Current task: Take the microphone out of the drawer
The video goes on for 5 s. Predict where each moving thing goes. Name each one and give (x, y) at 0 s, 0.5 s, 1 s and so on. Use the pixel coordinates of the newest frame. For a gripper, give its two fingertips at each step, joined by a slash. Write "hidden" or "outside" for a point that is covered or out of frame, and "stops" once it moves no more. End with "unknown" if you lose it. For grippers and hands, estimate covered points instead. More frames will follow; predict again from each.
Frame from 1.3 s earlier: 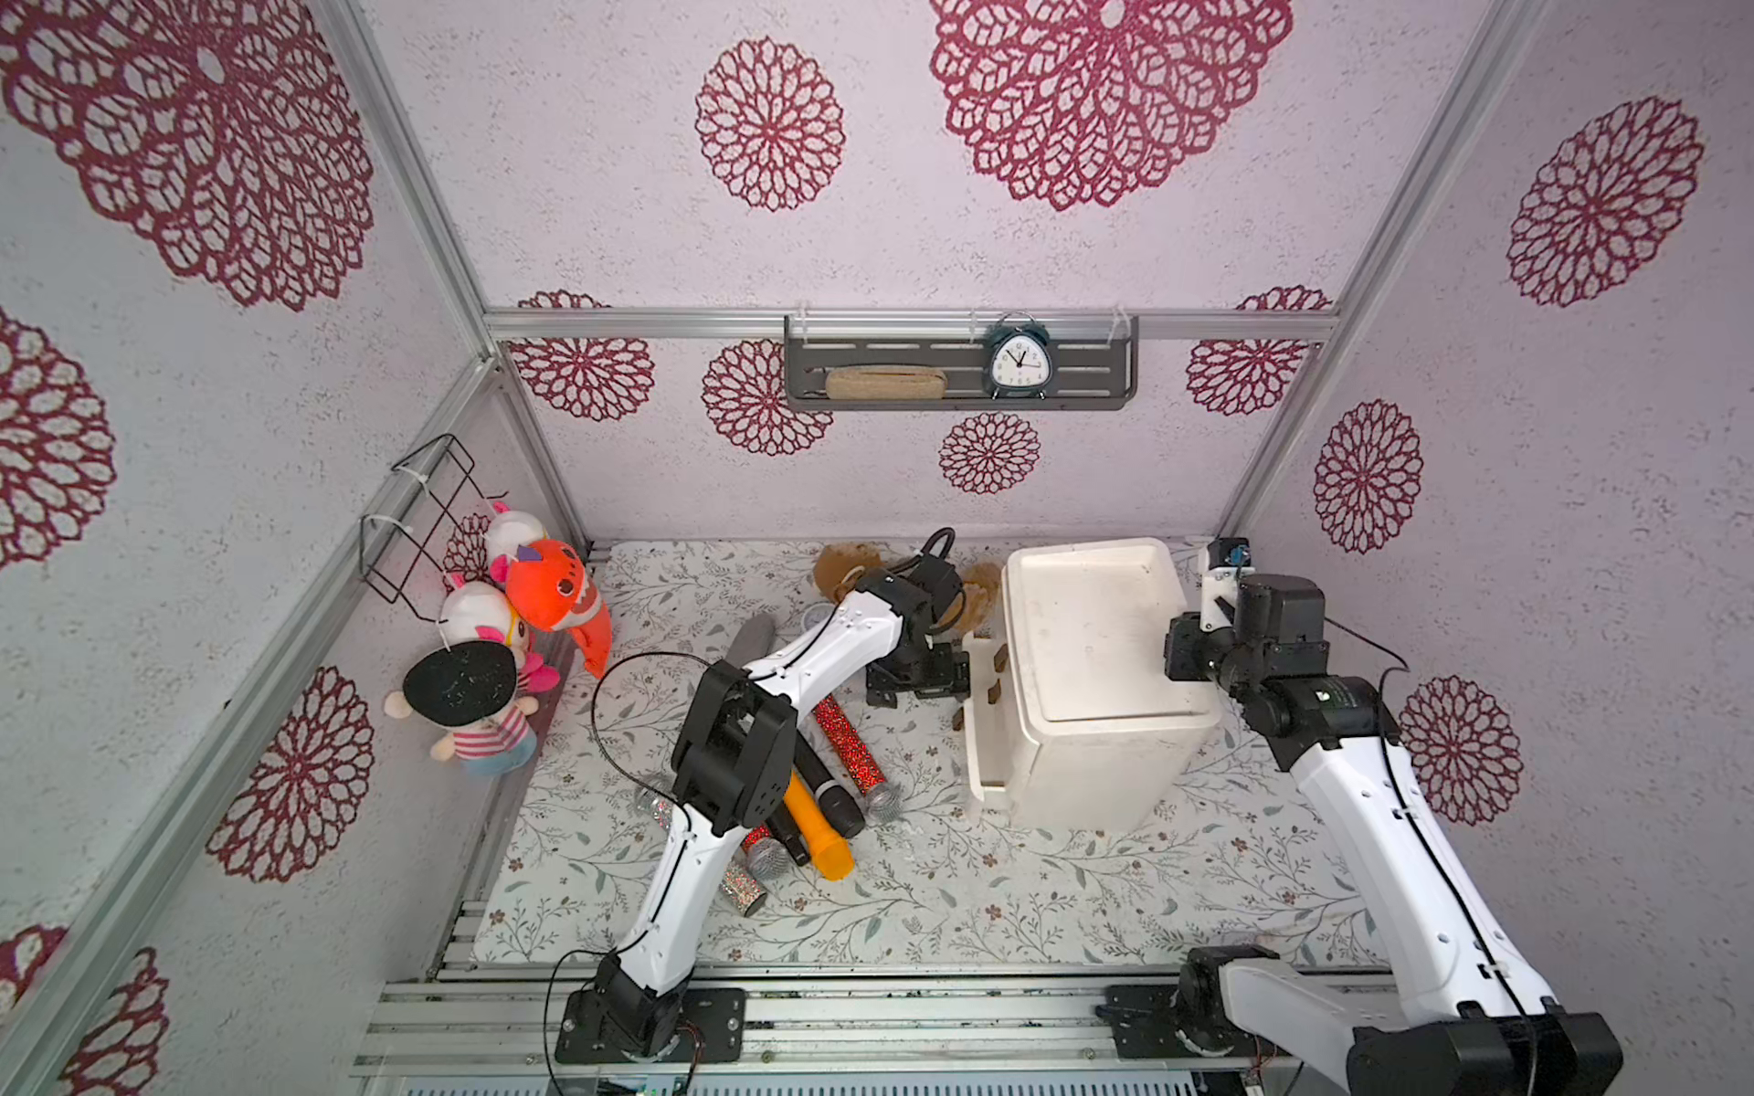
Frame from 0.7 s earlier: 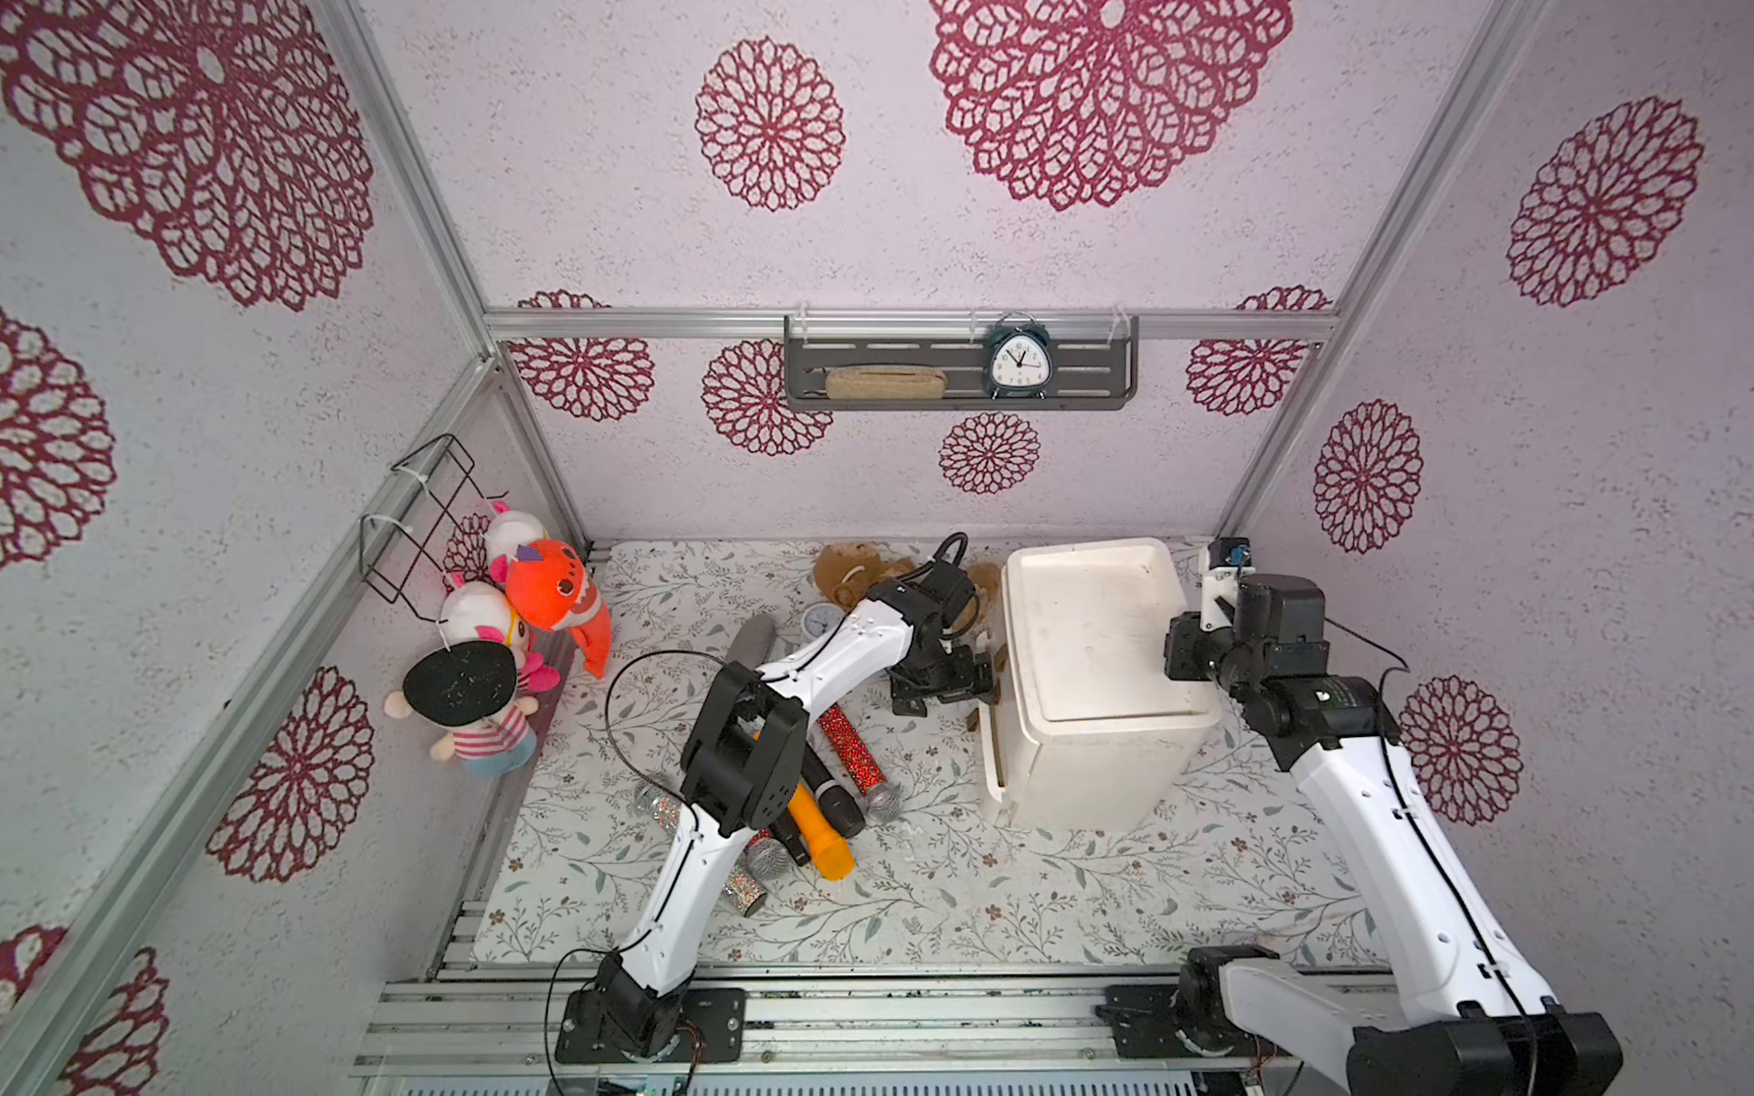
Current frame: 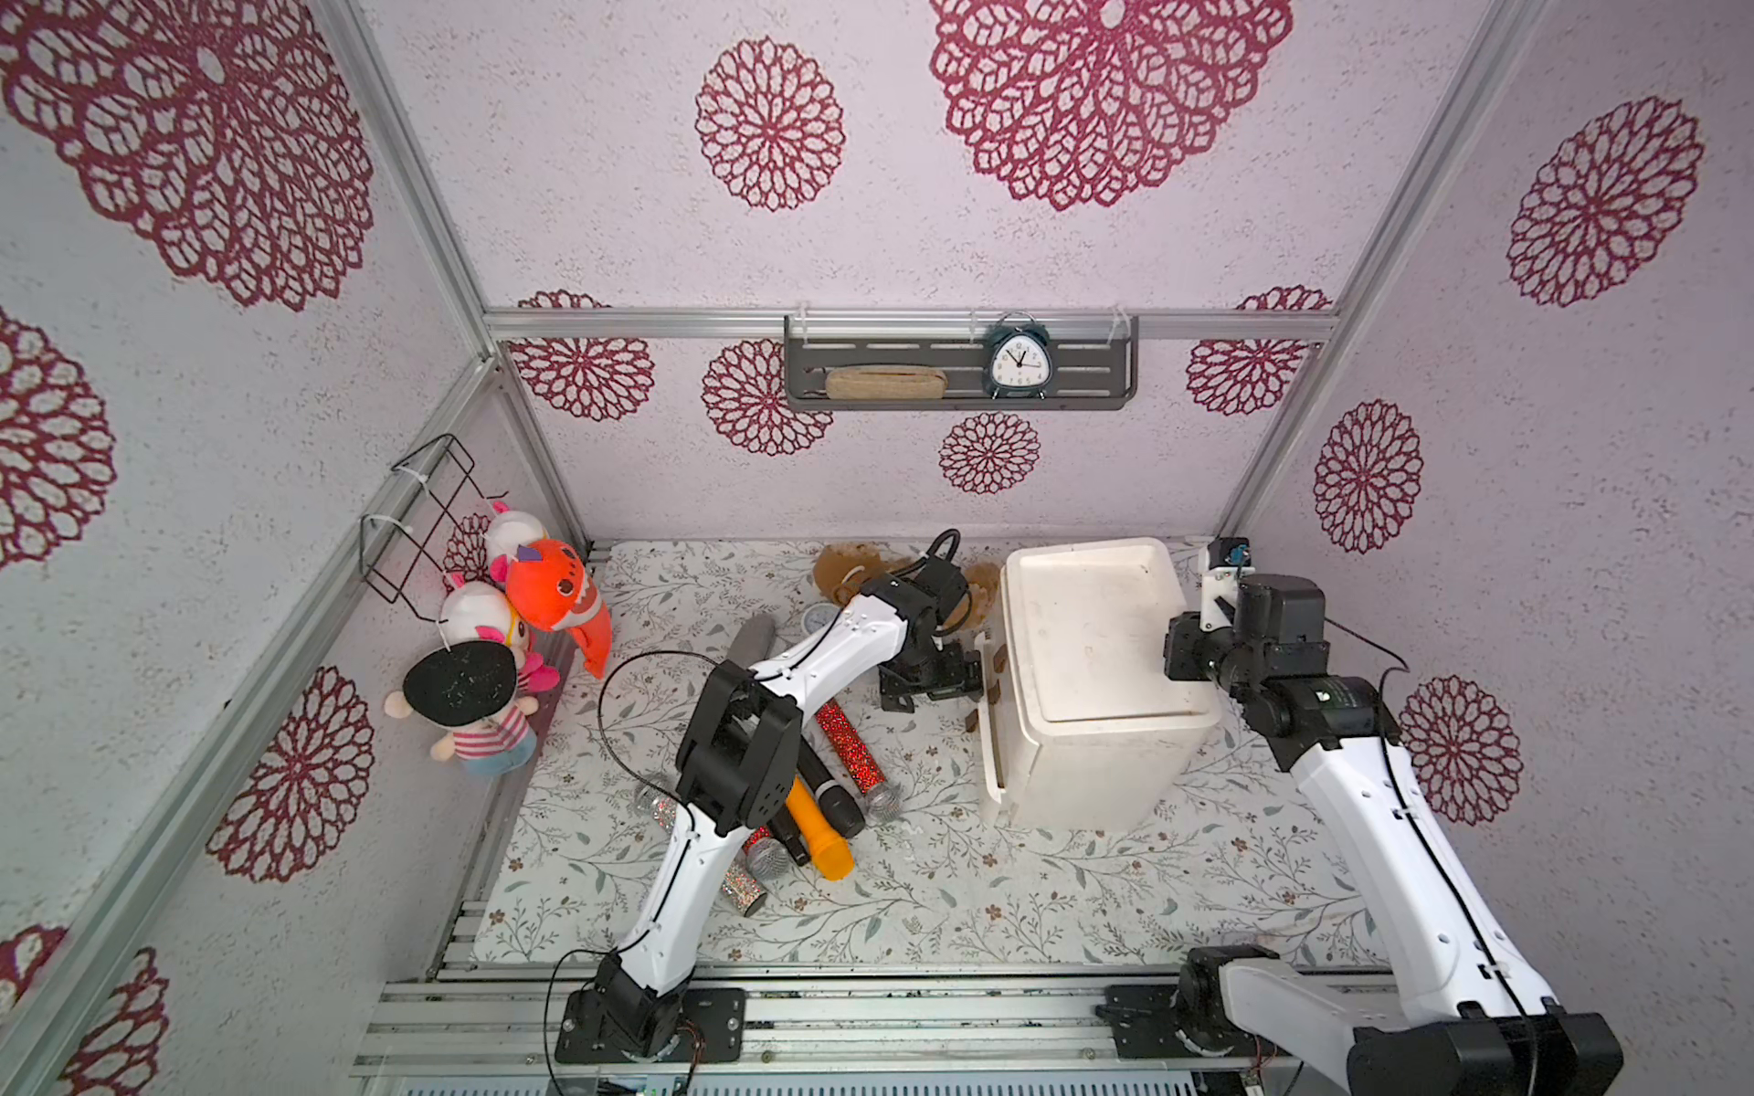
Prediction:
white drawer cabinet: (1104, 685) (1104, 685) (1096, 685) (1096, 685) (1096, 685) (1096, 685) (1096, 685) (1088, 685) (1077, 685) stops
robot's left gripper: (916, 709)/(979, 700) (929, 712)/(992, 702) (893, 721)/(956, 713) (923, 715)/(985, 702) (834, 671)/(899, 657) (718, 649)/(789, 638) (624, 676)/(697, 662) (606, 680)/(678, 665) (603, 687)/(670, 671) (589, 694)/(656, 672) (588, 691)/(655, 668)
robot's right gripper: (1172, 621)/(1184, 621) (1171, 621)/(1182, 621) (1165, 621)/(1176, 621) (1159, 621)/(1179, 622) (1173, 563)/(1250, 574) (1222, 622)/(1297, 650) (1176, 687)/(1243, 710) (1163, 684)/(1229, 704) (1135, 688)/(1202, 698) stops

